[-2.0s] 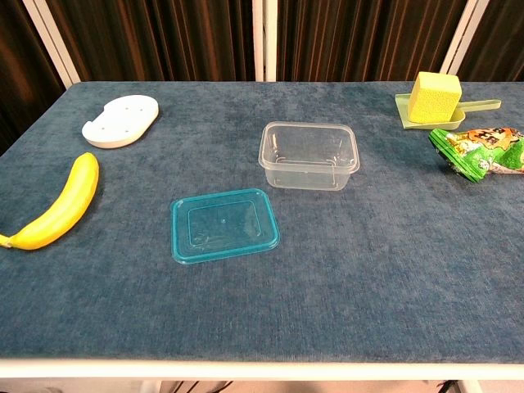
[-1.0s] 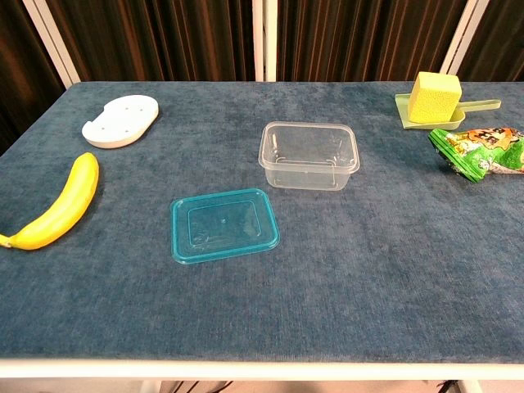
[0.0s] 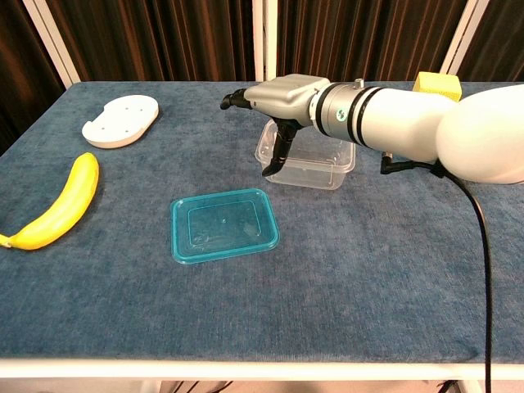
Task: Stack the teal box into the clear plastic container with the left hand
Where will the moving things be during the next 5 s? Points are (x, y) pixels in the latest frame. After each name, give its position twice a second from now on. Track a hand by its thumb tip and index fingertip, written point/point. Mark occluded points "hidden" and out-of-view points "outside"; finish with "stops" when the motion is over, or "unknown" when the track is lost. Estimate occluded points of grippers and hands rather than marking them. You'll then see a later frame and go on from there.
teal plastic lid: (224, 225) (224, 225) (224, 225) (224, 225) (224, 222) (218, 210) (216, 207) (216, 207) (215, 204) (217, 171) (260, 126)
left robot hand: outside outside (142, 215)/(213, 123) (180, 235)/(249, 149) (201, 253)/(263, 175) (181, 229)/(232, 155) (184, 234)/(233, 164) (187, 239)/(233, 172) (186, 236)/(235, 173) (185, 203)/(240, 139) (225, 154)/(283, 97)
right robot hand: (264, 174)/(222, 107) (257, 165)/(215, 101) outside outside outside outside outside outside outside outside outside

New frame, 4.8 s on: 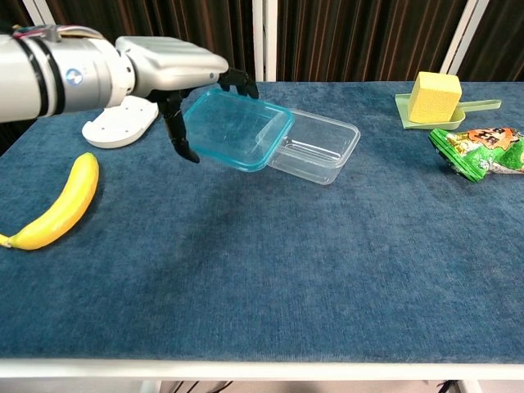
teal plastic lid: (233, 129) (300, 120) (305, 131) (312, 130) (315, 130) (316, 132) (320, 133) (321, 133) (319, 133) stops
left robot hand: (197, 161)/(256, 97) (267, 143)/(323, 97) (276, 151)/(325, 110) (284, 151)/(331, 108) (288, 152)/(333, 109) (289, 153)/(333, 111) (292, 155)/(337, 110) (287, 149)/(336, 98) (278, 162)/(326, 115) (272, 169)/(320, 124) (274, 166)/(321, 120)

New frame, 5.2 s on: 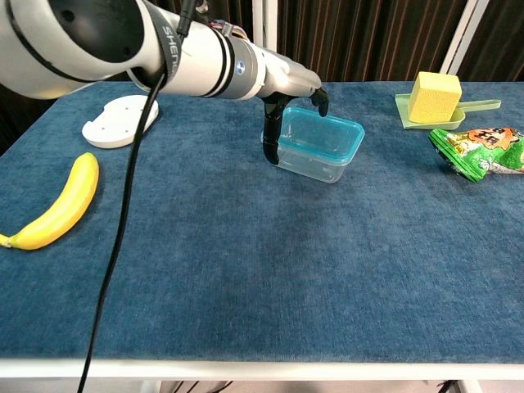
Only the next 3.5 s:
teal plastic lid: (315, 134) (315, 134) (311, 135) (323, 138) stops
clear plastic container: (312, 145) (312, 145) (310, 144) (323, 147) stops
left robot hand: (276, 163)/(323, 115) (238, 178)/(286, 134) (236, 188)/(280, 143) (260, 185)/(309, 138) (289, 202)/(340, 156) (288, 207)/(341, 160) (275, 189)/(323, 139) (217, 112)/(251, 51)

